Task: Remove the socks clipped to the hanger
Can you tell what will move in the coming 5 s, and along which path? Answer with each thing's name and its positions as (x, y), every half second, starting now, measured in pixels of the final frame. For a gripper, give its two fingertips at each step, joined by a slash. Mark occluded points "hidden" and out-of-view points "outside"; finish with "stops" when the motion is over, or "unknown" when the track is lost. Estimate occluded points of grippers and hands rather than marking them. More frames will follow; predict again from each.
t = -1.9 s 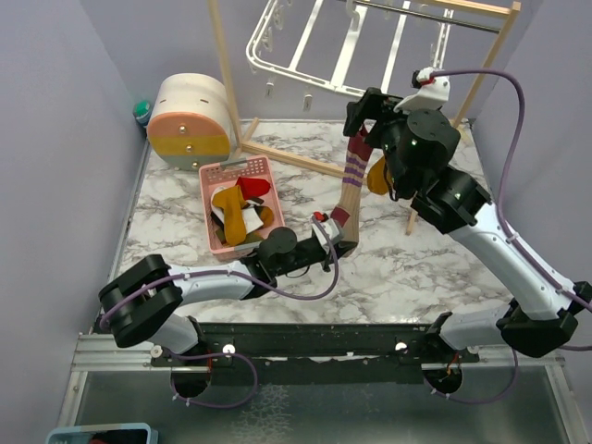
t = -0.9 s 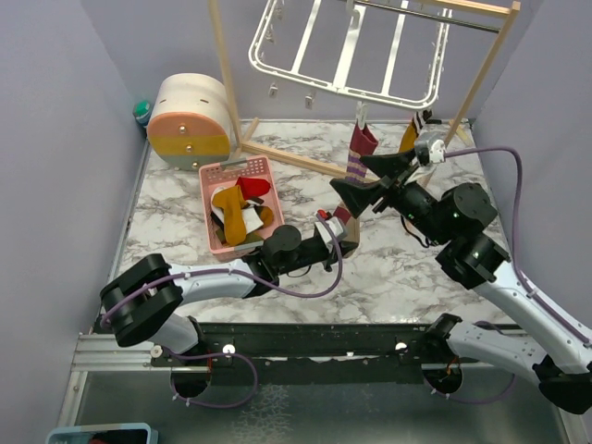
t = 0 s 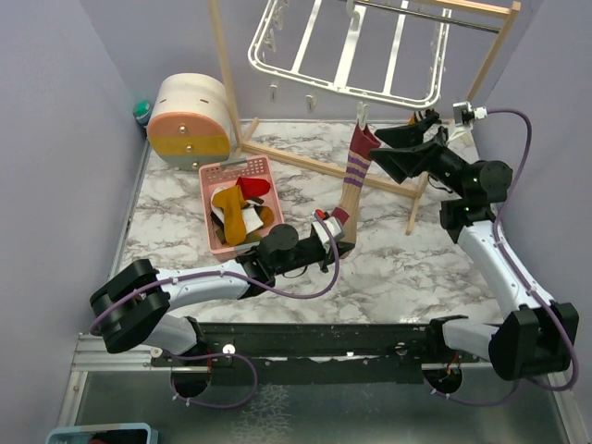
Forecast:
tan sock with maroon cuff and purple stripes: (353, 189) (353, 189) (351, 190) (350, 190) (349, 190) (346, 198) (338, 219) (330, 241) (252, 202) (240, 198) (240, 195)
mustard sock with brown striped cuff: (413, 143) (407, 148) (409, 159) (397, 150) (397, 161) (394, 153) stops
robot's left gripper: (355, 246)/(355, 246) (355, 247)/(355, 247) (355, 247)/(355, 247) (355, 249)/(355, 249) (355, 250)/(355, 250) (356, 251)/(356, 251) (356, 255)/(356, 255) (341, 241)/(341, 241) (248, 183)/(248, 183) (242, 193)/(242, 193) (245, 201)/(253, 201)
robot's right gripper: (371, 149)/(376, 131) (369, 132)/(368, 122) (366, 125)/(363, 113) (357, 121)/(355, 110) (354, 115)/(353, 109) stops

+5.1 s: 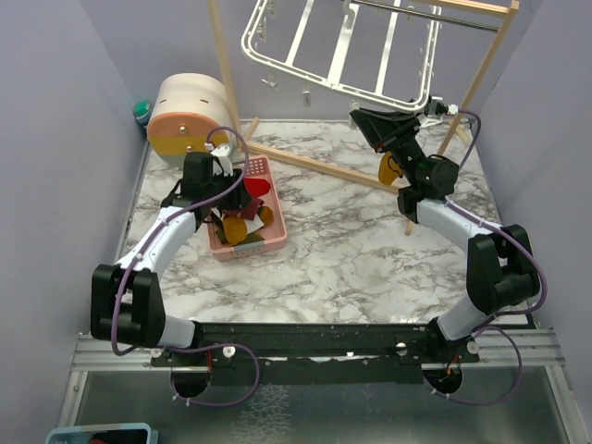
mustard sock with brown striped cuff: (397, 153) (402, 157) (399, 152) (404, 158) (403, 152) (405, 151) (401, 154) (384, 162) (361, 177) (351, 185) (325, 238)
white plastic clip hanger: (342, 42) (342, 42) (344, 42) (346, 42) (348, 42) (348, 42) (348, 41) (351, 41) (341, 40) (339, 40) (358, 39)
robot's left gripper: (241, 197)/(251, 198) (229, 199)/(242, 200) (301, 189)/(312, 197) (353, 185)/(366, 200) (385, 173)/(400, 192) (398, 176)/(409, 189) (393, 183)/(393, 183) (378, 194)/(378, 194) (348, 219)/(348, 219) (332, 236)/(332, 236) (325, 249)/(325, 249)
robot's right gripper: (351, 111)/(351, 109) (351, 111)/(351, 109) (353, 111)/(353, 109) (355, 111)/(354, 108) (356, 111)/(356, 108) (356, 111)/(356, 109) (353, 117)/(353, 110) (362, 185)/(368, 166) (366, 205)/(381, 189) (362, 192)/(383, 181) (372, 175)/(399, 165)

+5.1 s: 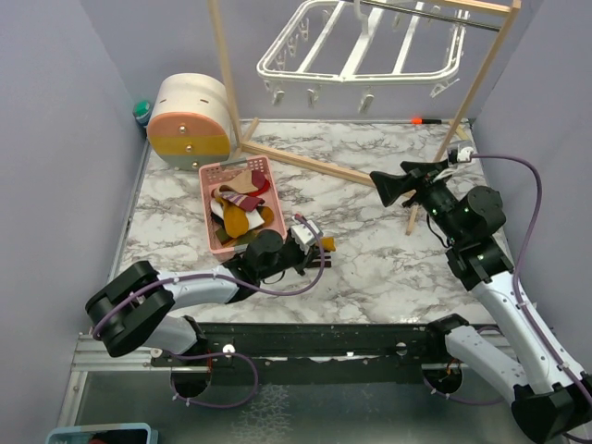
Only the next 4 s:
mustard sock with brown striped cuff: (319, 251) (314, 236) (309, 221) (296, 208) (279, 197) (261, 187) (246, 180) (249, 185) (247, 187)
robot's left gripper: (325, 250)/(325, 250) (325, 246)/(325, 246) (321, 227)/(321, 227) (303, 207)/(303, 207) (293, 205)/(293, 205) (261, 161)/(261, 161) (249, 175)/(250, 175) (231, 187)/(260, 192) (206, 193)/(240, 206)
robot's right gripper: (374, 171)/(403, 162) (373, 165)/(402, 158) (375, 167)/(404, 161) (375, 168)/(405, 162) (377, 171)/(406, 165) (379, 172)/(409, 166) (385, 177)/(415, 170) (384, 178)/(415, 171) (360, 182)/(388, 181)

